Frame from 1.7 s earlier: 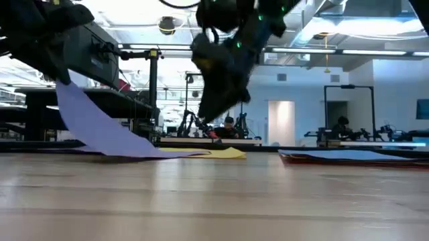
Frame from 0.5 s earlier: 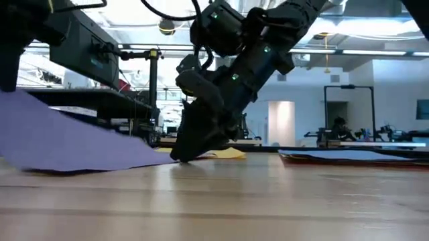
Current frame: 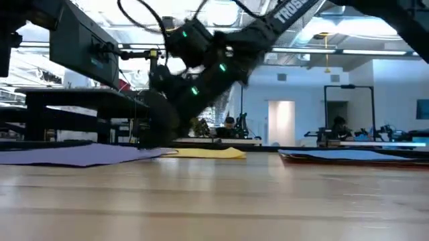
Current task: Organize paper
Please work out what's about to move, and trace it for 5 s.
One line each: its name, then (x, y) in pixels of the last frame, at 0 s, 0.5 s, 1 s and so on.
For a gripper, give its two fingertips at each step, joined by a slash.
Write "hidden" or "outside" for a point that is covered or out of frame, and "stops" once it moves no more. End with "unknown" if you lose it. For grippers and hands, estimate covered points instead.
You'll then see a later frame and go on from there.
lavender paper sheet: (75, 155) (75, 155) (75, 155) (75, 155) (75, 155) (72, 154) (70, 154) (69, 154) (66, 153) stops
left gripper: (4, 77)/(0, 76) (65, 82)/(61, 82) (94, 84)/(90, 83) (94, 82)/(90, 80) (92, 76)/(87, 75) (81, 60)/(76, 60) (71, 43)/(64, 45) (62, 44)/(53, 46) (61, 48)/(52, 49) (77, 70)/(70, 71) (77, 100)/(72, 100)
right gripper: (138, 146)/(145, 149) (176, 90)/(182, 96) (190, 79)/(196, 86) (183, 109)/(189, 114) (174, 131)/(179, 135) (152, 126)/(157, 130) (130, 120)/(136, 125) (118, 146)/(127, 151) (133, 89)/(140, 95) outside outside

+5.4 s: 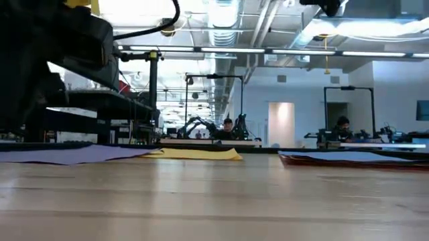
lavender paper sheet: (65, 155) (65, 155) (65, 155) (66, 153) (69, 145) (70, 141) (70, 146) (70, 151) (70, 151) (73, 149) (74, 149)
left gripper: (13, 133)/(7, 131) (62, 151)/(58, 151) (71, 165)/(68, 165) (72, 164)/(69, 164) (73, 162)/(69, 162) (77, 154)/(73, 154) (87, 154)/(83, 154) (90, 157)/(86, 157) (69, 159)/(65, 159) (78, 152)/(74, 152) (75, 145)/(71, 145)
right gripper: (300, 3)/(315, 9) (296, 3)/(294, 15) (294, 5)/(293, 17) (294, 4)/(292, 15) (293, 3)/(292, 15) (286, 14)/(286, 25) (279, 29)/(281, 41) (273, 41)/(277, 55) (271, 42)/(275, 55) (262, 41)/(266, 53) (252, 56)/(257, 67)

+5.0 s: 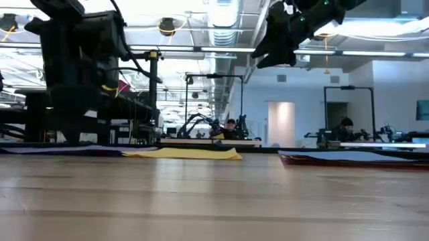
blue paper sheet: (347, 155) (347, 155) (347, 155) (347, 155) (344, 158) (341, 160) (339, 163) (258, 181) (242, 185) (211, 184) (135, 191)
left gripper: (75, 145)/(71, 145) (121, 125)/(115, 124) (161, 117)/(160, 115) (201, 109)/(205, 106) (229, 129)/(234, 126) (257, 150)/(262, 147) (285, 170)/(291, 167) (123, 175)/(127, 175) outside outside outside
right gripper: (252, 56)/(257, 67) (276, 84)/(281, 94) (294, 114)/(299, 124) (312, 143)/(317, 153) (332, 145)/(338, 151) (351, 148)/(360, 149) (371, 150)/(381, 147) (385, 161)/(395, 160) (325, 95)/(326, 115) (259, 122)/(266, 138) (166, 165)/(174, 171)

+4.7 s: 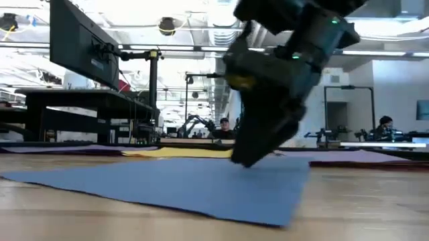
blue paper sheet: (191, 183) (97, 195) (64, 182) (42, 173) (37, 169) (34, 167) (34, 166) (23, 163) (21, 161) stops
right gripper: (234, 161)/(247, 167) (121, 169)/(125, 174) (71, 167)/(92, 167) (41, 165)/(72, 163) outside outside outside outside outside outside outside

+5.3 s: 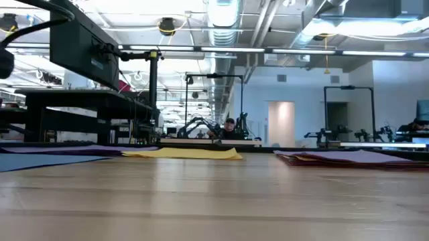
lavender paper sheet: (347, 156) (347, 156) (347, 156) (347, 157) (347, 157) (347, 158) (359, 161) (360, 161) (361, 163) (363, 170) (364, 176)
left gripper: outside outside outside outside outside (206, 88)/(216, 77) (230, 78)/(239, 64) (308, 92)/(321, 80) (359, 131)/(381, 120) (320, 100)/(340, 90) (301, 84)/(320, 73)
right gripper: outside outside outside outside outside (320, 150)/(326, 161) (362, 115)/(384, 119) (378, 92)/(399, 97) (401, 114)/(409, 119) outside outside

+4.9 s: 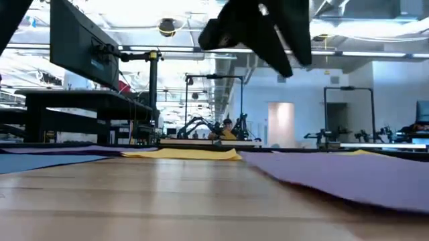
lavender paper sheet: (365, 175) (357, 179) (355, 179) (347, 161) (353, 159) (361, 172) (365, 189) (365, 190) (356, 192) (326, 195) (302, 197)
left gripper: (290, 76)/(308, 66) (345, 115)/(371, 100) (317, 169)/(338, 162) (301, 180)/(319, 176) (300, 180)/(317, 177) (300, 180)/(317, 177) (299, 180)/(316, 177) (301, 179)/(318, 176) (302, 179)/(319, 175) (306, 177)/(323, 174) (312, 175)/(328, 171)

